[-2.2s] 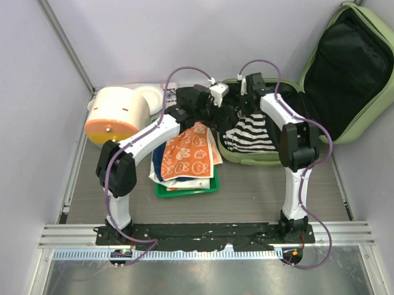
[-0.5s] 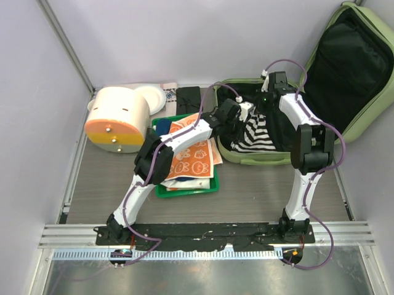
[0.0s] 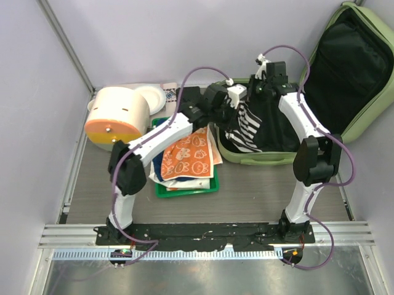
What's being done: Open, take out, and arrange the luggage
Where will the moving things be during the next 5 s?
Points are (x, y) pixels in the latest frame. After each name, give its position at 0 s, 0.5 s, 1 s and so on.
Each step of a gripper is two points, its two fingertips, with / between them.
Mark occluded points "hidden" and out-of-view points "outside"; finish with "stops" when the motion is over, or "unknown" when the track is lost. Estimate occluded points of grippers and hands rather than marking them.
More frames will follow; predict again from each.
black-and-white striped garment: (244, 127) (216, 136) (193, 148) (184, 155) (183, 154) (183, 153) (182, 154) (182, 160) (182, 160) (174, 161) (165, 161)
green plastic tray: (185, 155) (185, 155) (185, 155) (185, 155) (184, 155) (184, 156) (184, 156) (182, 160) (182, 160) (175, 162) (167, 163)
orange patterned towel: (190, 149) (190, 149) (188, 151) (186, 152) (186, 152) (186, 152) (186, 153) (185, 158) (185, 159) (178, 161) (170, 164)
robot's left gripper: (239, 128)/(239, 128) (199, 148)/(199, 148) (176, 158)/(176, 159) (167, 168)/(168, 168) (159, 161)/(171, 171) (152, 130)/(167, 142) (156, 128)/(171, 137) (155, 144)/(166, 154) (174, 168)/(177, 177) (168, 167)/(171, 173) (158, 147)/(164, 153)
robot's right gripper: (241, 99)/(242, 99) (203, 110)/(203, 110) (175, 123)/(176, 123) (162, 132)/(162, 132) (156, 132)/(164, 130) (172, 109)/(182, 106) (186, 142)/(196, 139) (187, 144)/(197, 141) (187, 113)/(195, 109) (187, 126)/(194, 119) (193, 127)/(194, 127)

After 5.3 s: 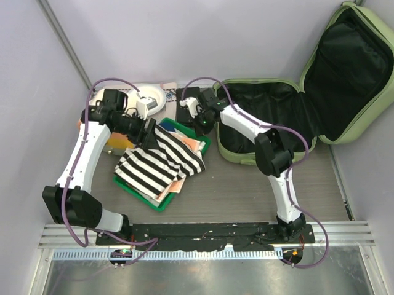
black-and-white striped garment: (159, 162) (160, 166) (160, 169) (160, 171) (162, 173) (163, 174) (159, 174) (153, 179) (143, 183) (131, 186) (126, 187)
green plastic tray: (162, 164) (164, 169) (165, 173) (166, 175) (168, 177) (170, 179) (168, 176) (163, 180) (153, 181) (141, 183) (135, 184)
orange patterned towel: (166, 165) (168, 170) (169, 174) (170, 176) (172, 178) (174, 180) (170, 179) (164, 183) (154, 185) (142, 187) (136, 187)
cream and orange drawer box: (113, 122) (115, 122) (118, 122) stops
robot's left gripper: (151, 142)/(159, 147) (145, 138)/(156, 142) (141, 134)/(152, 138) (141, 136)/(152, 141) (140, 136)/(152, 141) (133, 136)/(147, 139) (122, 138)/(127, 139) (123, 145)/(124, 145) (132, 136)/(134, 137) (129, 126)/(142, 128) (132, 124)/(145, 124)
robot's right gripper: (199, 135)/(200, 135) (205, 154)/(210, 151) (203, 150)/(210, 145) (200, 145)/(207, 141) (192, 144)/(198, 140) (204, 152)/(206, 152) (205, 158)/(208, 158) (199, 166)/(205, 167) (189, 175)/(195, 175) (171, 180)/(182, 178) (198, 176)/(201, 165)

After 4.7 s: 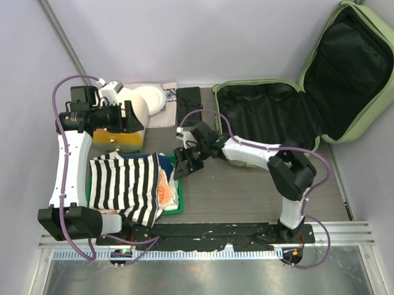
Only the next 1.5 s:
black-and-white striped garment: (126, 187) (126, 187) (113, 187) (100, 186)
green plastic tray: (135, 184) (135, 184) (121, 184) (107, 183)
orange patterned towel: (136, 187) (136, 187) (123, 187) (110, 186)
robot's left gripper: (130, 126)/(143, 127) (130, 119)/(144, 118) (127, 112)/(145, 110) (126, 113)/(145, 111)
robot's right gripper: (175, 178)/(185, 174) (197, 184)/(197, 172) (175, 195)/(174, 183) (150, 190)/(151, 177)

